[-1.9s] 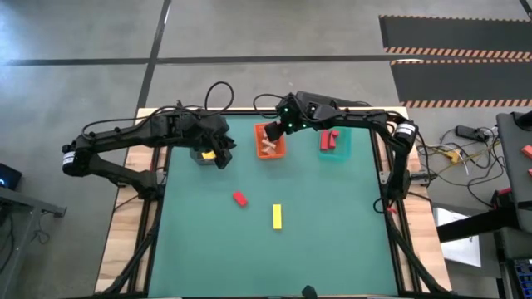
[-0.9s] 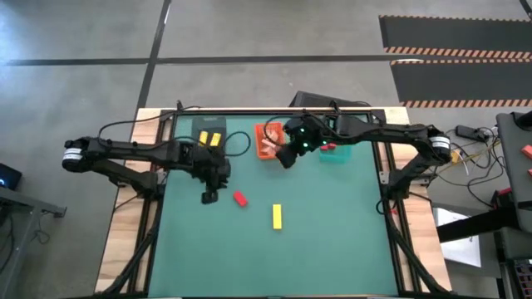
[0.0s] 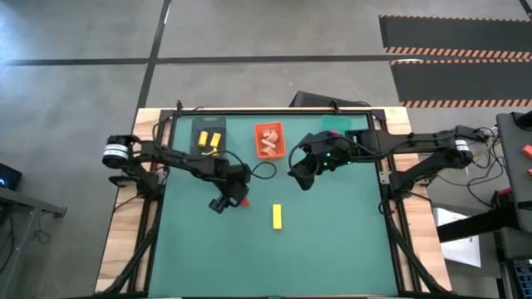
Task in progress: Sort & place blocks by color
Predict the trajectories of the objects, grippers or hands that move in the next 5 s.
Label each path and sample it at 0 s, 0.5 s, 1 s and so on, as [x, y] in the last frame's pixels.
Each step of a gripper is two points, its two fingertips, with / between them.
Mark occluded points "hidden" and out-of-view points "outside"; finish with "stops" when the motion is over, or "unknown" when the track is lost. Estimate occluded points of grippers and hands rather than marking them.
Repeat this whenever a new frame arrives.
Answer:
red block: [241, 199] [244, 199] [244, 200] [253, 184] [256, 154] [261, 151] [263, 148] [265, 149] [264, 149] [292, 136] [332, 143]
robot's left gripper: [240, 194]/[233, 204] [248, 192]/[241, 203] [248, 197]/[241, 205] [252, 183]/[250, 189] [259, 151]/[260, 158] [263, 149]/[263, 157] [266, 148]/[266, 156] [267, 150]/[266, 157] [267, 147]/[267, 158] [265, 149]/[266, 163] [265, 152]/[267, 165]
robot's right gripper: [289, 173]/[292, 169] [288, 174]/[292, 169] [288, 173]/[292, 169] [289, 171]/[292, 164] [273, 168]/[275, 160] [266, 154]/[268, 145] [264, 153]/[266, 144] [262, 152]/[265, 142] [262, 151]/[264, 145] [286, 137]/[289, 133] [324, 141]/[326, 137]

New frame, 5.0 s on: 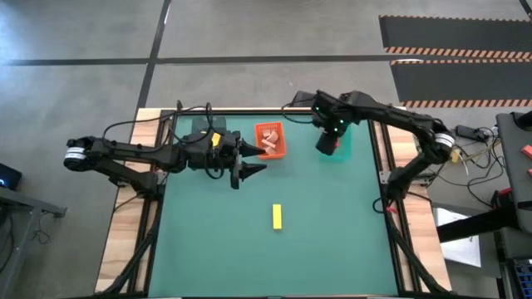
long yellow block: [277, 216] [277, 216] [277, 216] [277, 216] [277, 216] [277, 216] [277, 216] [267, 205] [252, 187] [236, 169] [212, 143]
robot's left gripper: [265, 152]/[267, 165] [265, 152]/[267, 165] [265, 152]/[267, 165] [258, 165]/[263, 173] [259, 190]/[266, 195] [264, 206]/[277, 210] [270, 207]/[283, 210] [263, 207]/[274, 211] [260, 207]/[266, 209] [242, 171]/[247, 174] [212, 131]/[217, 133]
robot's right gripper: [324, 141]/[326, 137] [330, 148]/[331, 144] [330, 150]/[331, 143] [326, 145]/[329, 140] [313, 149]/[314, 146] [320, 170]/[320, 167] [325, 171]/[326, 169] [325, 172]/[325, 170] [325, 172]/[325, 170] [323, 169]/[324, 167] [301, 168]/[301, 166]

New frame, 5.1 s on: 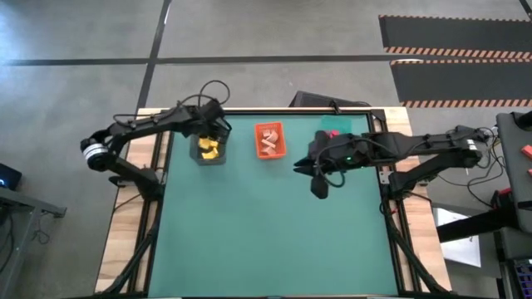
robot's left gripper: [209, 131]/[214, 133] [203, 130]/[212, 134] [215, 142]/[222, 149] [213, 192]/[213, 193] [210, 201]/[210, 201] [204, 191]/[204, 191] [210, 191]/[210, 191] [212, 192]/[212, 192] stops
robot's right gripper: [295, 169]/[295, 167] [277, 176]/[277, 174] [271, 173]/[271, 171] [281, 161]/[281, 159] [310, 153]/[310, 151] [330, 154]/[331, 152] [342, 152]/[342, 150] stops

